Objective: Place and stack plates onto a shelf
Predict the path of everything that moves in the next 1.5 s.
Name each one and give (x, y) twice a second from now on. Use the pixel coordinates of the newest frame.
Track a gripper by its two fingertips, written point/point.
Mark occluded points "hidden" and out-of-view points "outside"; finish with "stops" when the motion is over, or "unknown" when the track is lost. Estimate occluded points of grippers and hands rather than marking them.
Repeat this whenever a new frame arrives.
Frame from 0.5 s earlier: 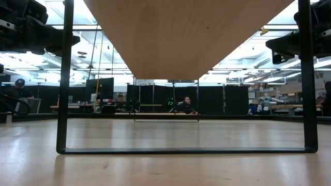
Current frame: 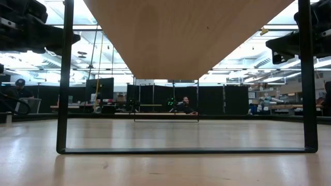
robot's left gripper: (79, 38)/(72, 35) (84, 42)/(79, 39) stops

